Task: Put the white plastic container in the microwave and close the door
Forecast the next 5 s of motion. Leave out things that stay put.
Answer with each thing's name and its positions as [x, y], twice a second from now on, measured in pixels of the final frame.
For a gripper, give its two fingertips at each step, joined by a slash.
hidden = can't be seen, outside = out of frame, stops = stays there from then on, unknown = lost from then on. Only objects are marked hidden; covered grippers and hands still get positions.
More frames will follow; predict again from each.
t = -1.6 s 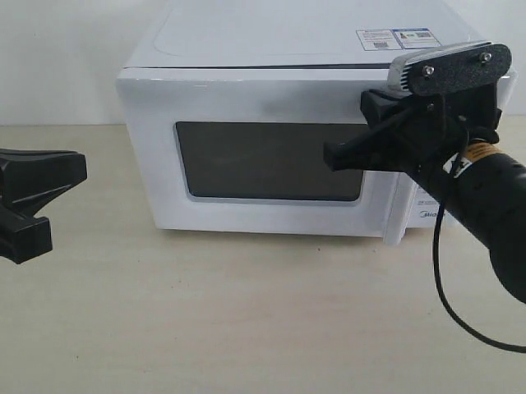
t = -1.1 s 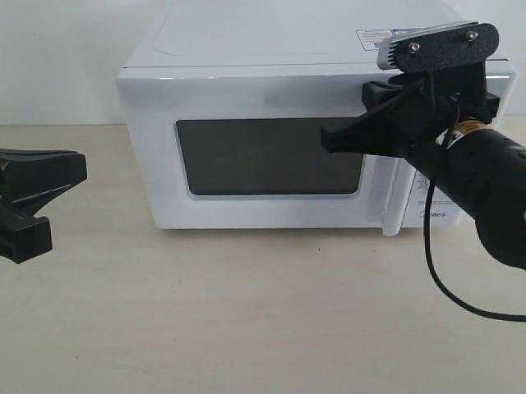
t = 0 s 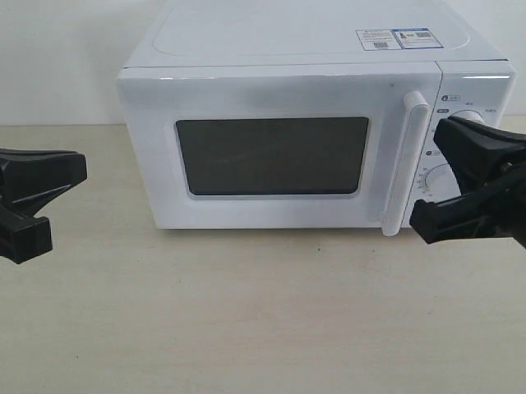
robot's right gripper: [443, 127]/[443, 126] outside outside outside outside outside outside outside outside outside outside

